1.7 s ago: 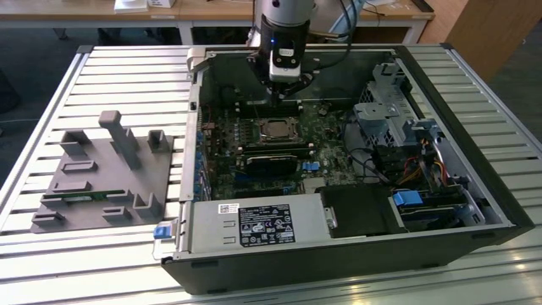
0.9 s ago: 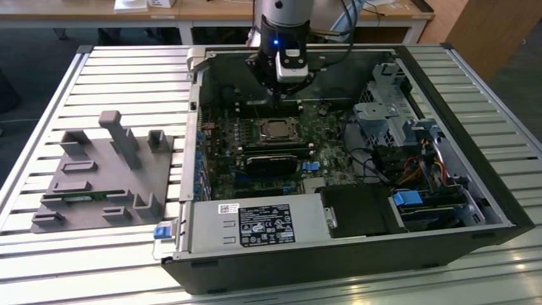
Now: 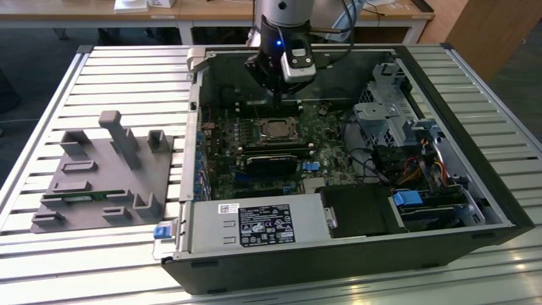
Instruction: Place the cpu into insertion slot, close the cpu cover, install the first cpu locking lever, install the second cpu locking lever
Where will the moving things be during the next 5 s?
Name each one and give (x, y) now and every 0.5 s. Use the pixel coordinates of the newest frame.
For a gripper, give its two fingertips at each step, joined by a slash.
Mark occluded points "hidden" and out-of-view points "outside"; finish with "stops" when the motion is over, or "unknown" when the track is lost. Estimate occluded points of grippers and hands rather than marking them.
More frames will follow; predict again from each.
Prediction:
gripper: (277, 105)/(276, 104) (277, 105)/(276, 105) (277, 105)/(276, 105) (277, 105)/(276, 105) (276, 105)/(275, 105) (270, 106)/(269, 106) (267, 106)/(266, 106) (265, 106)/(264, 106) (261, 106)/(260, 106) (257, 107)/(256, 107) (253, 106)/(252, 106)

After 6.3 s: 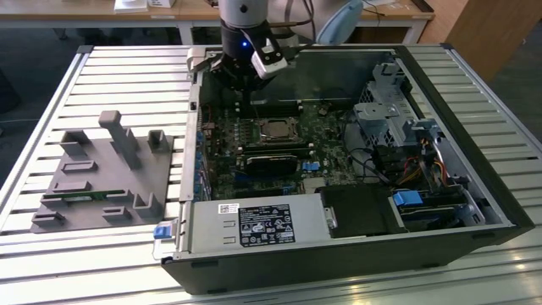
metal cpu locking lever: (256, 110) (256, 110) (257, 110) (259, 109) (262, 109) (267, 110) stops
gripper: (247, 103)/(246, 103) (247, 101)/(246, 101) (251, 100)/(250, 100) (256, 100)/(255, 100) (259, 100)/(257, 100) (259, 100)/(258, 100) (260, 100)/(259, 100) (260, 99)/(259, 99) (263, 100)/(262, 100) stops

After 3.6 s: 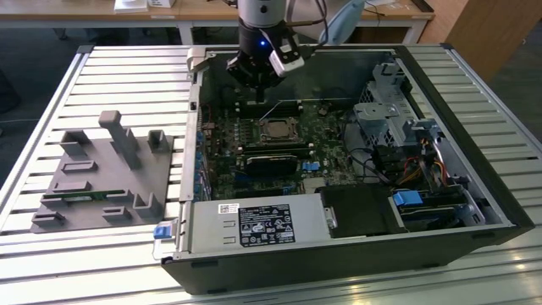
gripper: (260, 99)/(259, 99) (263, 100)/(262, 100) (265, 101)/(264, 101) (265, 103)/(264, 103) (268, 103)/(267, 103) (271, 103)/(270, 103) (274, 104)/(273, 104) (277, 104)/(276, 104) (279, 105)/(278, 105) stops

